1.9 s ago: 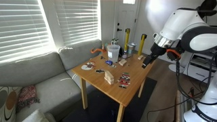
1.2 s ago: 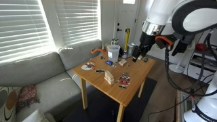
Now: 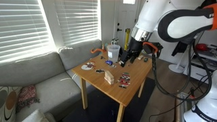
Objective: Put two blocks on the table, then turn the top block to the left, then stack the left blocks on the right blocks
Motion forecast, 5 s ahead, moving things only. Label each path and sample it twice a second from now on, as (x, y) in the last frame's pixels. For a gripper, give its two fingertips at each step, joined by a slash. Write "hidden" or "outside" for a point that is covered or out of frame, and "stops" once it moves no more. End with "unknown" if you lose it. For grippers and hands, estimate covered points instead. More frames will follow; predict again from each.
wooden block: (109, 75) (109, 75) (109, 75) (109, 75) (109, 75) (111, 76) (112, 75) (116, 72) (126, 74) (129, 73) (131, 73)
gripper: (131, 63)/(122, 66) (124, 67)/(115, 70) (120, 70)/(110, 73) (118, 72)/(108, 74) (117, 73)/(107, 76) (116, 76)/(110, 78) (115, 76)/(112, 77) (117, 74)/(114, 74) (128, 76)/(124, 76) (132, 77)/(128, 76) (133, 77)/(129, 76)

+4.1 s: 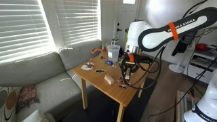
wooden block: (128, 74) (129, 73) (131, 73) (130, 73) (130, 74) (130, 74) (130, 74) (131, 72) stops
gripper: (129, 77)/(125, 76) (132, 77)/(128, 76) (132, 77)/(129, 76) (133, 77)/(128, 75) (138, 76)/(127, 73) (138, 75)/(128, 72) (136, 75)/(128, 72) (134, 74)/(130, 73) (135, 71)/(131, 71) stops

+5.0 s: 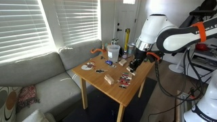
gripper: (134, 70)/(132, 72) (133, 72)/(132, 74) (133, 73)/(133, 75) (133, 73)/(132, 74) (132, 72)/(131, 74) (132, 73)/(132, 75) (131, 69)/(130, 74) (127, 64)/(120, 68) (122, 66)/(112, 68) (118, 71)/(108, 74) (114, 75)/(107, 78)

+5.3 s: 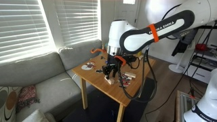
wooden block: (110, 78) (110, 78) (115, 74) (123, 73) (126, 72) (128, 71) (129, 70) (131, 69) (131, 70) stops
gripper: (113, 77)/(108, 79) (112, 78)/(109, 79) (115, 72)/(112, 74) (125, 71)/(124, 73) (128, 71)/(126, 72) (130, 69)/(128, 71) (132, 69)/(131, 71) (132, 68)/(131, 70) (132, 69)/(131, 70) (132, 70)/(131, 71) (132, 71)/(131, 73)

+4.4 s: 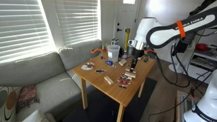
gripper: (132, 69)/(131, 71) (131, 71)/(131, 72) (132, 71)/(131, 73) (132, 71)/(131, 73) (132, 71)/(131, 73) (132, 69)/(131, 73) (132, 68)/(131, 72) (133, 66)/(132, 71) (132, 64)/(128, 68) (126, 67)/(119, 70) (124, 68)/(117, 71)

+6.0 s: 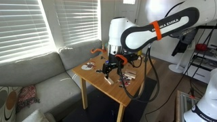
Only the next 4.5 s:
wooden block: (109, 80) (109, 80) (109, 80) (112, 76) (115, 71) (125, 70) (131, 67) (132, 67) stops
gripper: (118, 74)/(107, 78) (113, 76)/(103, 79) (111, 78)/(104, 80) (110, 77)/(107, 78) (116, 71)/(112, 71) (126, 72)/(122, 72) (131, 70)/(127, 69) (133, 70)/(130, 69) stops

